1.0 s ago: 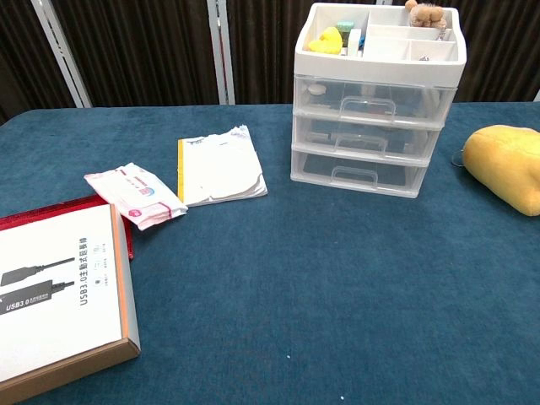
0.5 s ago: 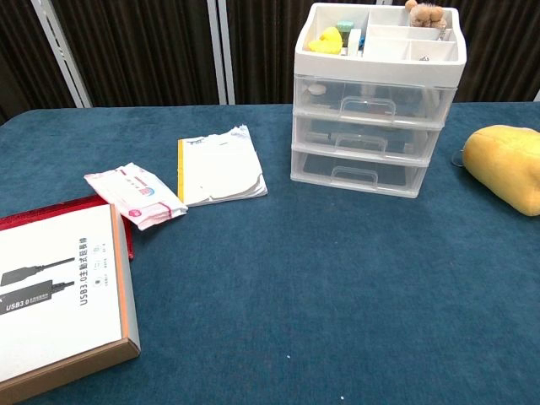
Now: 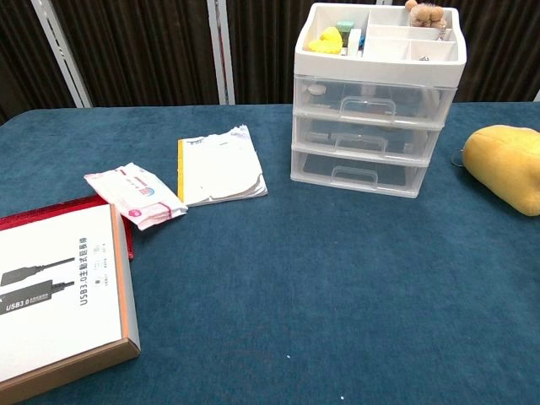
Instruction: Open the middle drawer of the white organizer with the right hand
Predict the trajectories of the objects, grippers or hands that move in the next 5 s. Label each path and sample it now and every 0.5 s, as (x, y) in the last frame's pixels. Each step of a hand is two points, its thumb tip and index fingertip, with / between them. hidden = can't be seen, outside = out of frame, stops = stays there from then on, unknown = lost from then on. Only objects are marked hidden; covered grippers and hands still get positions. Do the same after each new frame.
white drawer organizer: (374, 100) (374, 100) (374, 100) (374, 100) (373, 99) (369, 99) (363, 100) stops
clear plastic drawer: (364, 138) (364, 138) (364, 138) (364, 138) (364, 137) (358, 137) (345, 141) (342, 147) (341, 148) (341, 148) (336, 160)
right robot hand: outside (452, 124)/(490, 190) (365, 148)/(386, 212) (342, 144)/(339, 188) (343, 147)/(334, 183) (330, 148)/(325, 178) (312, 156)/(312, 188) (315, 167)/(306, 216) (330, 135)/(331, 207) (367, 132)/(376, 191) (361, 174)/(389, 167)

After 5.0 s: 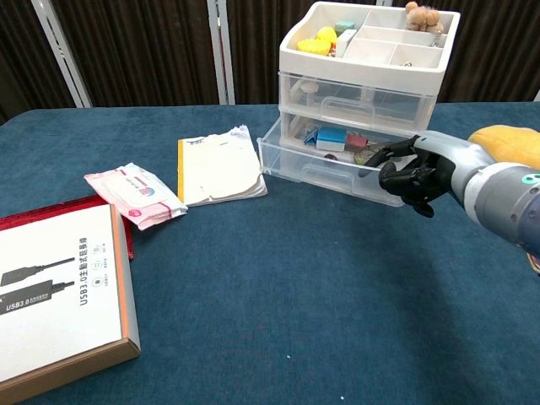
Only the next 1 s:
clear plastic drawer: (336, 160) (332, 171) (332, 171)
right robot hand: (361, 174)/(389, 167) (358, 188)/(391, 181) (374, 147)/(363, 205)

